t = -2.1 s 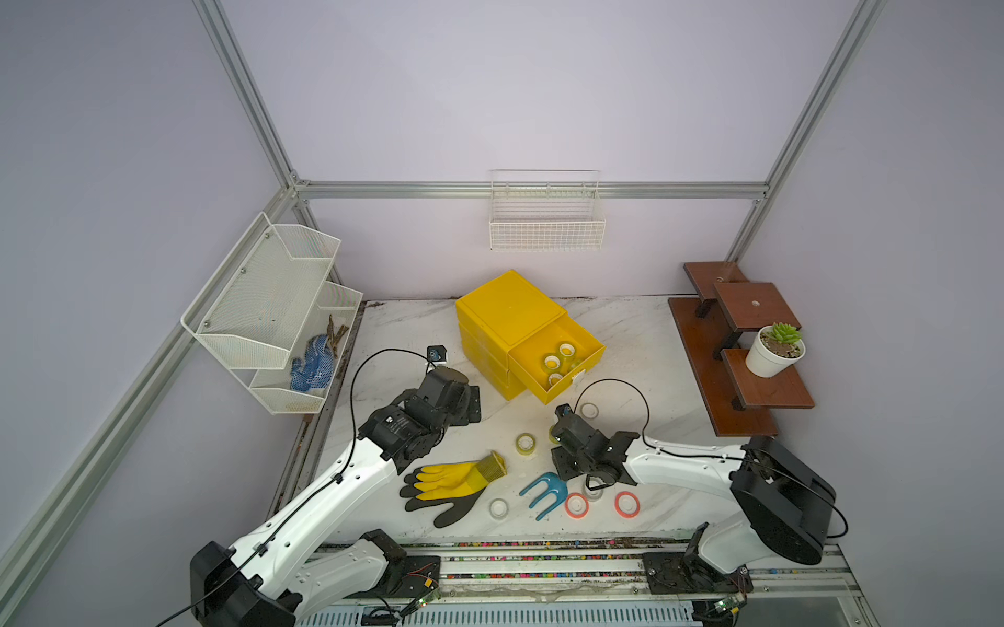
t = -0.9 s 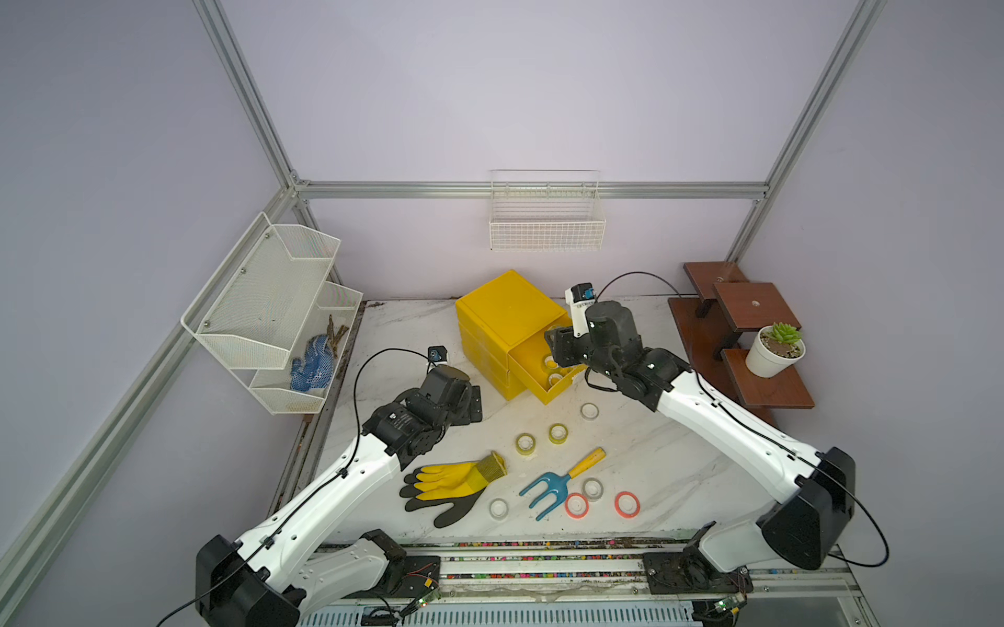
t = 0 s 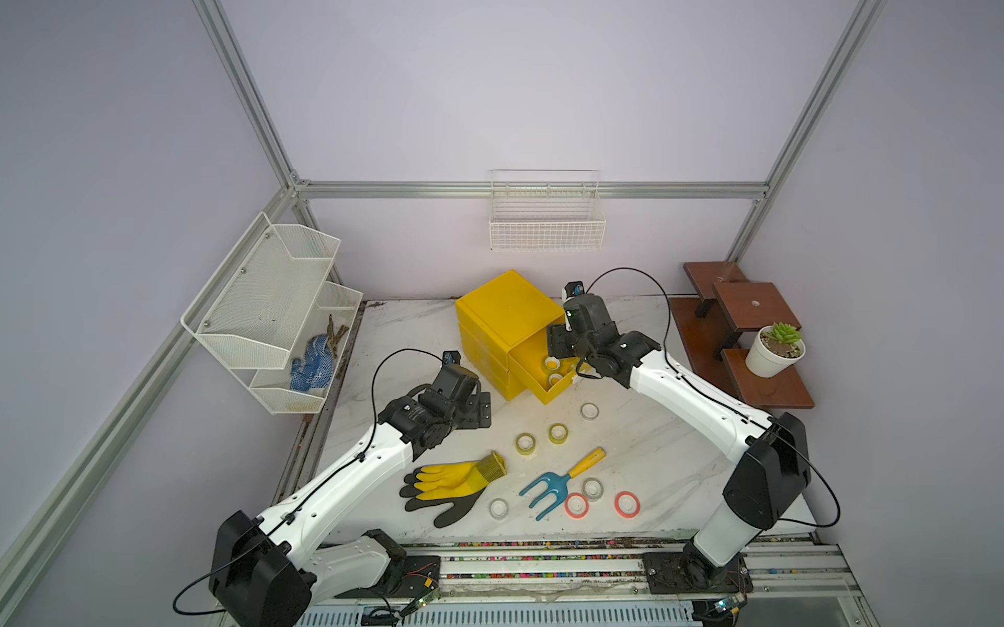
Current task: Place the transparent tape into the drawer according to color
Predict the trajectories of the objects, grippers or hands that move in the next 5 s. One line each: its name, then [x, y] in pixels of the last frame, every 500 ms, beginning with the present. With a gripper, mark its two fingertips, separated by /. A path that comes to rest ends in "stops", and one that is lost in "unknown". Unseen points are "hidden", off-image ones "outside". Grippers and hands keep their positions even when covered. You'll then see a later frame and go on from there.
robot's left gripper: [443, 405]/[485, 405] [453, 410]/[494, 413] [477, 431]/[514, 438] [488, 437]/[520, 445] [489, 436]/[515, 443] [453, 439]/[483, 442] [466, 440]/[501, 445] [472, 447]/[495, 450] [473, 426]/[492, 429] [488, 368]/[508, 371] [536, 348]/[556, 354]
robot's right gripper: [547, 332]/[575, 329] [570, 343]/[598, 341] [591, 375]/[619, 374] [593, 373]/[621, 373] [597, 372]/[625, 372] [597, 371]/[626, 372] [598, 371]/[626, 372] [598, 371]/[627, 371] [598, 370]/[627, 371] [602, 368]/[631, 370] [606, 368]/[635, 371]

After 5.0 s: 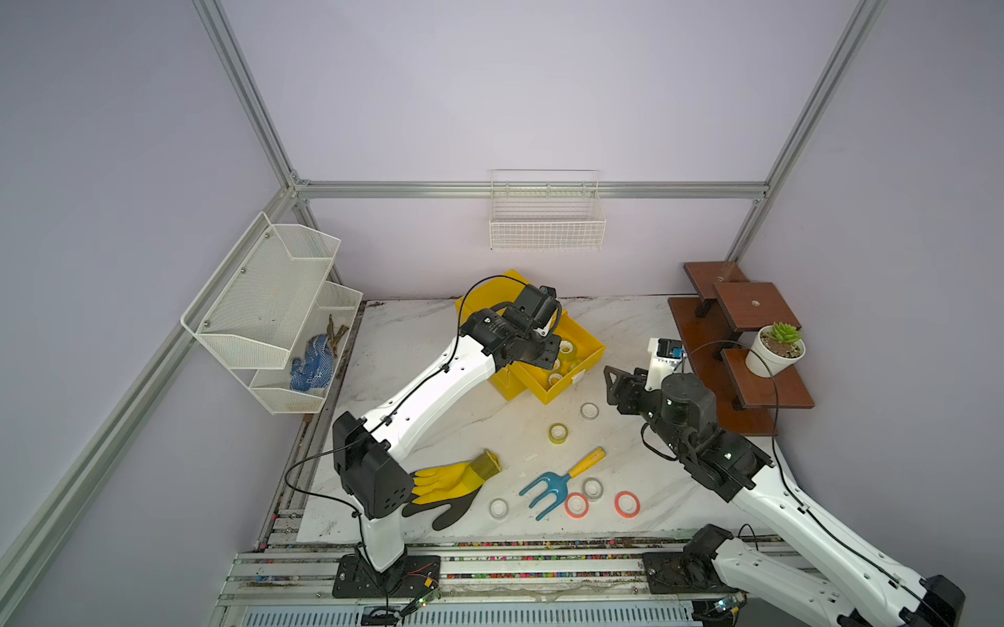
yellow tape roll: [559, 433] [559, 433] [559, 433] [559, 433] [559, 433] [559, 433] [559, 433] [559, 433] [554, 426] [544, 382] hidden
robot's left gripper: [535, 347]/[555, 353] [532, 349]/[560, 358] [521, 337]/[562, 349] [470, 365]/[514, 375] [450, 391]/[494, 397] [447, 391]/[491, 395] [447, 394]/[490, 398] [448, 395]/[491, 400] [445, 397]/[487, 400] stops
robot's right gripper: [606, 368]/[635, 371] [606, 368]/[635, 371] [602, 374]/[630, 375] [575, 412]/[599, 410] [550, 437]/[573, 430] [548, 441]/[573, 433] [548, 439]/[571, 432] [552, 437]/[569, 432] [547, 434]/[561, 427] [539, 388]/[552, 379] [537, 353]/[554, 350]

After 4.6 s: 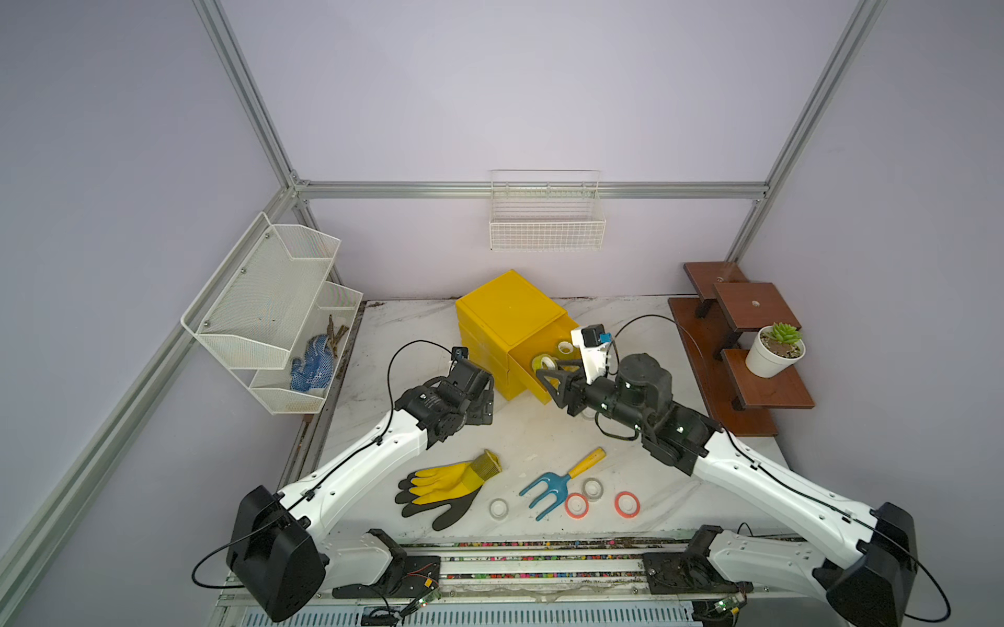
yellow tape roll: [538, 364] [538, 364] [538, 364] [538, 364] [537, 362] [531, 356] [516, 351] hidden hidden hidden hidden
yellow tape roll: [544, 365] hidden hidden [544, 335] [544, 335] hidden hidden hidden hidden hidden hidden
yellow upper drawer: [557, 359] [557, 359] [557, 359] [557, 359] [555, 357] [545, 350] [520, 327] stops
robot's left gripper: [440, 400]/[483, 402] [439, 399]/[482, 401] [441, 400]/[483, 402] [439, 362]/[484, 360] [450, 332]/[493, 329] [448, 336]/[489, 334] [446, 337]/[487, 336] [450, 344]/[490, 343] stops
robot's right gripper: [538, 371]/[551, 363] [538, 353]/[555, 349] [536, 343]/[560, 339] [561, 334]/[584, 332] [581, 386]/[596, 385] [559, 376]/[572, 376] [531, 350]/[544, 349] [528, 351]/[545, 351] [540, 358]/[553, 368] [538, 356]/[544, 369] [537, 356]/[543, 369]

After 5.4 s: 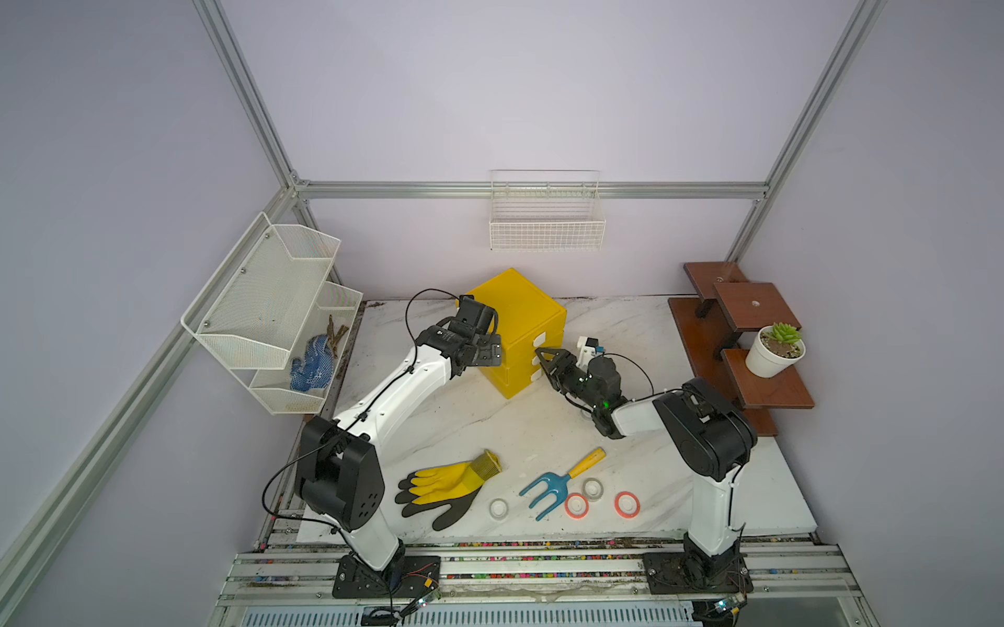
yellow middle drawer: [515, 342] [516, 343] [529, 355] [545, 369] stops
robot's left gripper: [451, 349]/[491, 349] [453, 350]/[492, 350] [452, 351]/[491, 350] [451, 351]/[491, 350] [452, 351]/[491, 351] [453, 349]/[494, 347] [445, 372]/[486, 369] stops
robot's right gripper: [537, 350]/[541, 361] [536, 352]/[538, 360] [550, 367]/[551, 374] [565, 382]/[566, 390] [572, 380]/[573, 393] [586, 392]/[598, 402] [585, 428]/[607, 433] [580, 416]/[606, 419] [585, 411]/[602, 413] [600, 408]/[615, 411] [594, 410]/[619, 415]

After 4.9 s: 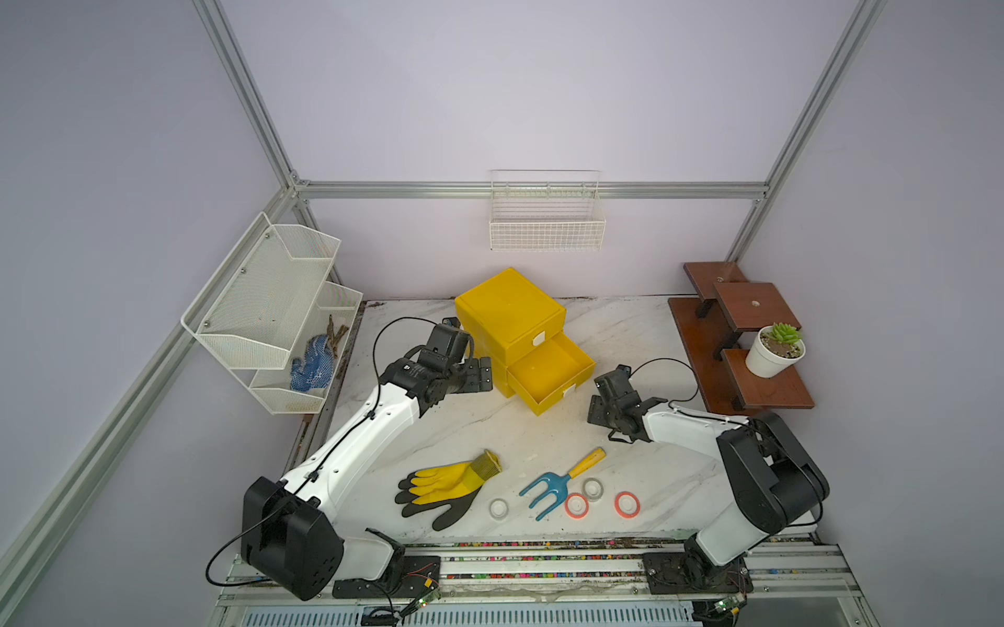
robot's left gripper: [448, 375]/[488, 372] [448, 375]/[489, 372] [449, 376]/[489, 373] [449, 376]/[490, 373] [447, 392]/[487, 389] [451, 403]/[492, 403] [452, 405]/[493, 406] [454, 396]/[495, 396] stops
robot's right gripper: [594, 408]/[619, 414] [598, 404]/[619, 410] [599, 403]/[622, 409] [601, 405]/[618, 409] [602, 378]/[618, 384] [572, 353]/[589, 355] [574, 395]/[593, 395] [572, 452]/[592, 448] [580, 486]/[605, 481] [582, 492]/[602, 488] [581, 473]/[600, 470]

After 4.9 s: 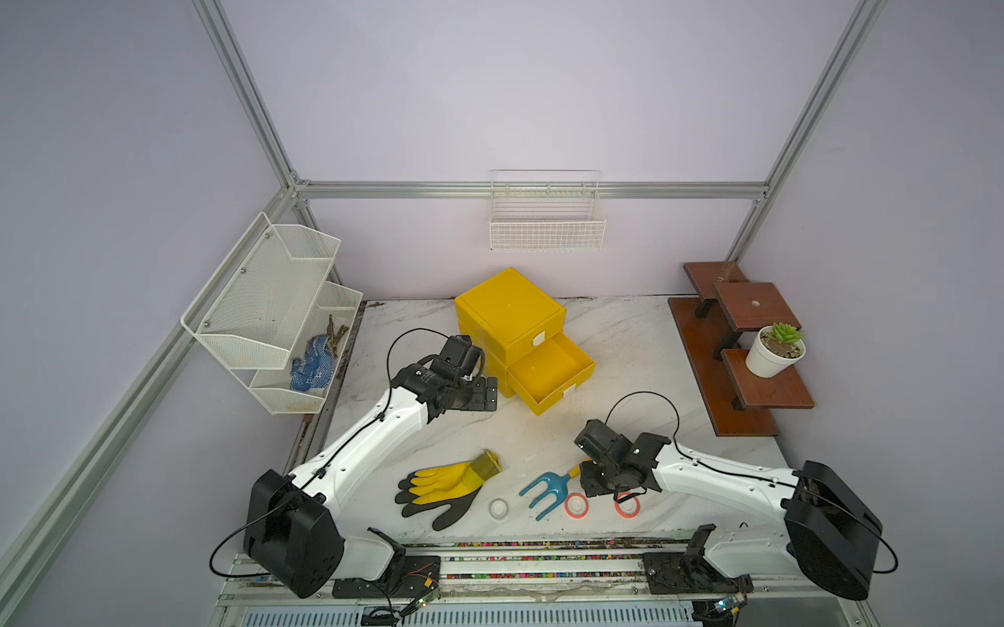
robot's left gripper: [452, 394]/[493, 395] [452, 394]/[492, 395] [453, 397]/[493, 398] [465, 419]/[506, 425] [483, 479]/[517, 498] [492, 496]/[519, 515] [483, 504]/[508, 520] [490, 507]/[504, 516] [511, 446]/[526, 454] [527, 373]/[542, 378] [520, 374]/[539, 379]
robot's right gripper: [583, 483]/[602, 480] [559, 388]/[578, 387] [541, 367]/[560, 366] [537, 361]/[561, 360] [560, 376]/[583, 377] [566, 373]/[590, 374] [570, 370]/[594, 371] [574, 366]/[598, 368] [577, 363]/[601, 367] [589, 374]/[613, 379] [587, 381]/[613, 386]

